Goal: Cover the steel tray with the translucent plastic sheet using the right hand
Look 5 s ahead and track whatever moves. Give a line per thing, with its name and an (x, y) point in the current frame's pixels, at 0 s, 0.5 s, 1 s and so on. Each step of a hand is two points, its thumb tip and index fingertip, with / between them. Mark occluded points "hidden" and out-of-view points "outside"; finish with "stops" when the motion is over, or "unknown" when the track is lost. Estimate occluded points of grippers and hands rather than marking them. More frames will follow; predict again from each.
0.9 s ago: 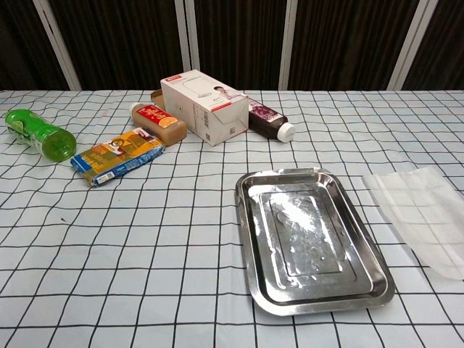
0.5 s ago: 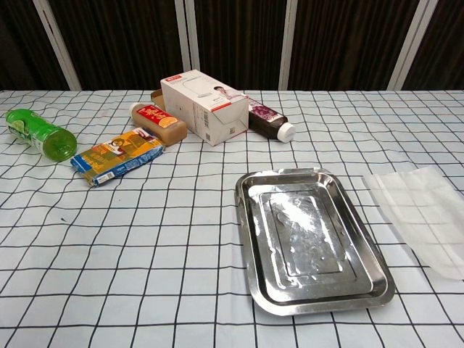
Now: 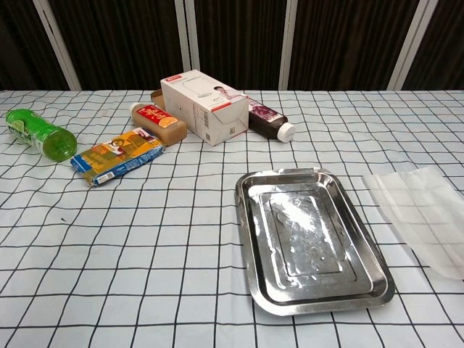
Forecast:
translucent white plastic sheet: (431, 219) (431, 219) (431, 219) (431, 219) (428, 217) (423, 214) (418, 211) (412, 194) (389, 177) (350, 204) (315, 233)
black and silver robot hand with orange thumb: outside (463, 280)/(442, 173) outside outside outside outside outside outside outside (417, 220)/(427, 214) (377, 257)/(384, 251)

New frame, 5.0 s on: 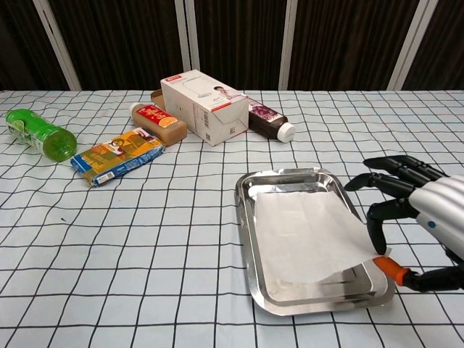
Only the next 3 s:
translucent white plastic sheet: (312, 235) (313, 229) (323, 227) (323, 231) (326, 236) stops
black and silver robot hand with orange thumb: (374, 260)/(381, 253) (368, 255)/(375, 250) (380, 251)/(386, 246) (382, 255)/(381, 238) (392, 253)/(361, 199) (417, 242)/(371, 168) outside

